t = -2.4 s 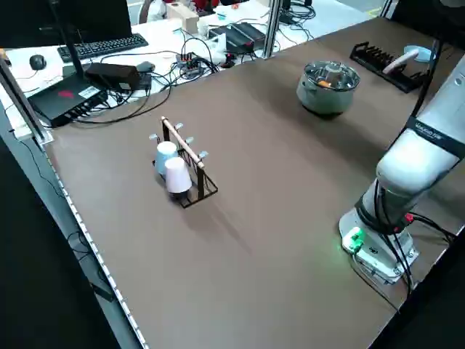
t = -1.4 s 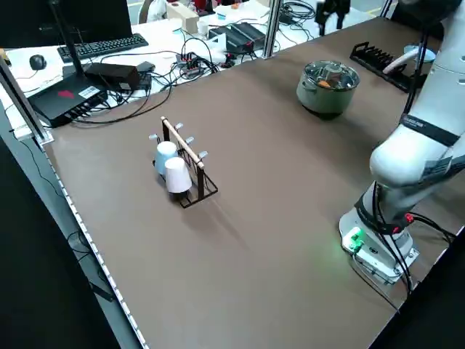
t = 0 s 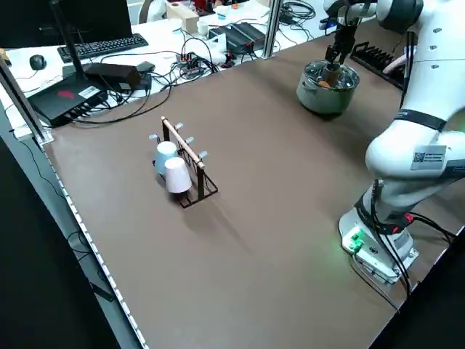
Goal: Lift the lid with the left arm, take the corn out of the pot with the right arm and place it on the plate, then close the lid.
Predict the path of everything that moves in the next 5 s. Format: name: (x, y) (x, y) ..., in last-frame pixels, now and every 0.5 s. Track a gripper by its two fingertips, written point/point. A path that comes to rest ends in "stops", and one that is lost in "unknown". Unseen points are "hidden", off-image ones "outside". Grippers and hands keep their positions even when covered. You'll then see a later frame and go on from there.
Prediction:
glass pot lid: (331, 75) (331, 75) (323, 67) (310, 56) (297, 49) (286, 52) (279, 54) stops
left gripper: (328, 65)/(340, 67) (330, 67)/(337, 69) (321, 60)/(327, 61) (307, 48)/(314, 49) (294, 40)/(301, 41) (282, 43)/(289, 44) (276, 44)/(283, 45) stops
right gripper: outside outside outside outside outside outside (326, 58)/(341, 63) (318, 82)/(334, 88) (321, 84)/(334, 89) (324, 86)/(334, 90) (328, 83)/(336, 86)

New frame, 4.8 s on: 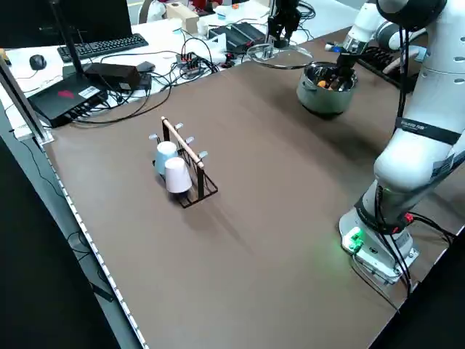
glass pot lid: (280, 55) (279, 56) (279, 57) (282, 57) (301, 61) (320, 65) (333, 68) (333, 71) stops
orange-yellow corn cob: (328, 87) (334, 78) (345, 61) (381, 7) hidden hidden hidden hidden (421, 43) hidden hidden
left gripper: (276, 45)/(284, 46) (275, 46)/(284, 47) (275, 46)/(284, 47) (280, 46)/(287, 48) (298, 51)/(305, 53) (317, 57)/(324, 57) (331, 61)/(338, 62) (331, 64)/(337, 64) (330, 66)/(337, 66) stops
right gripper: (326, 87)/(334, 91) (332, 76)/(338, 80) (342, 58)/(346, 62) (380, 4)/(385, 8) (395, 11)/(400, 15) (410, 19)/(415, 22) (420, 26)/(426, 30) (420, 35)/(426, 38) (419, 42)/(425, 46) (418, 48)/(424, 52) outside

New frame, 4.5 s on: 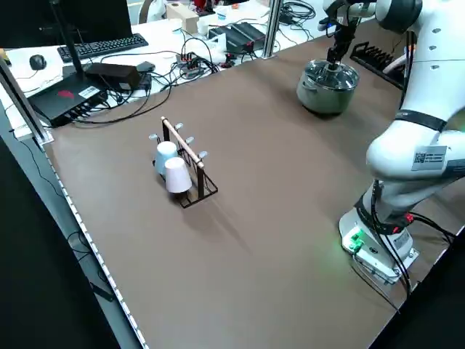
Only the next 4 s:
left gripper: (330, 66)/(336, 68) (330, 66)/(336, 68) (329, 67)/(336, 68) (329, 67)/(336, 69) (328, 68)/(337, 71) outside outside outside (284, 9)/(308, 6)

